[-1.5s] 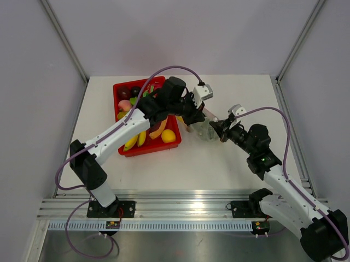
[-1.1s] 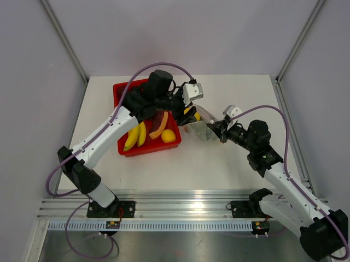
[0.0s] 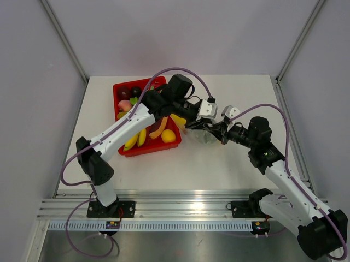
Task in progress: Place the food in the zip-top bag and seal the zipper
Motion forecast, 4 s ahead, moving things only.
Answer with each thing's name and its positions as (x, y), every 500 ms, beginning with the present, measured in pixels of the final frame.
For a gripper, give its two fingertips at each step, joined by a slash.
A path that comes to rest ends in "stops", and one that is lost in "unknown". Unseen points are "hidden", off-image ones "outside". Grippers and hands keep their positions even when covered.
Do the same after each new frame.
clear zip-top bag of food: (198, 128) (198, 128) (199, 127) (204, 123) (207, 121) (211, 115) (217, 104) (216, 110) (217, 120)
robot's left gripper: (212, 125)/(211, 130) (212, 127)/(212, 128) (212, 123)/(212, 124) (192, 119)/(192, 119) (175, 118)/(175, 118) (178, 111)/(178, 111) (195, 74)/(195, 74) (177, 94)/(188, 105) (143, 119)/(161, 121)
robot's right gripper: (206, 127)/(206, 127) (207, 127)/(207, 127) (216, 122)/(216, 122) (227, 116)/(227, 116) (233, 114)/(233, 114) (235, 108)/(235, 108) (254, 71)/(254, 70) (248, 98)/(270, 99) (255, 116)/(274, 127)

